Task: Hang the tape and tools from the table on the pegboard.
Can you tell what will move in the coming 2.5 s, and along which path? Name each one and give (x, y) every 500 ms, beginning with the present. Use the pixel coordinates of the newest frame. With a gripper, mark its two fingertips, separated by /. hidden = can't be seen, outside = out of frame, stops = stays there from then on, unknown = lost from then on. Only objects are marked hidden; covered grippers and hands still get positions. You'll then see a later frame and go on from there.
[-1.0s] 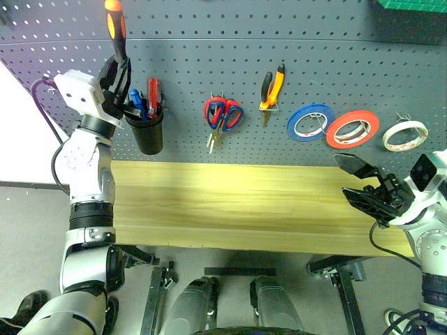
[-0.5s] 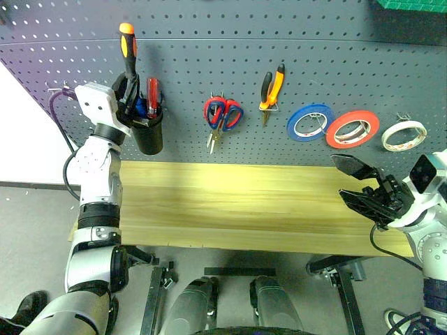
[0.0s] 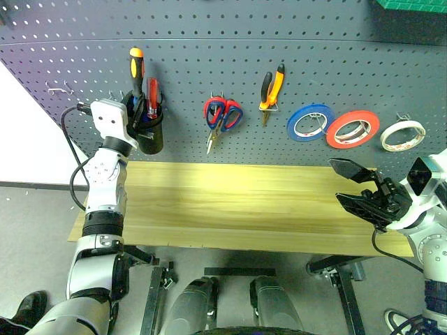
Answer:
orange and black screwdriver: (138, 85) (140, 94) (143, 103) (147, 112) (149, 126) (150, 130)
left gripper: (133, 91)/(144, 94) (151, 94)/(168, 107) (177, 99)/(198, 122) (203, 105)/(228, 136) (193, 179)/(210, 198) (183, 177)/(203, 190)
right gripper: (328, 160)/(335, 194) (325, 161)/(331, 195) (322, 163)/(327, 196) (318, 165)/(322, 197) (309, 178)/(308, 206) (307, 172)/(293, 189)

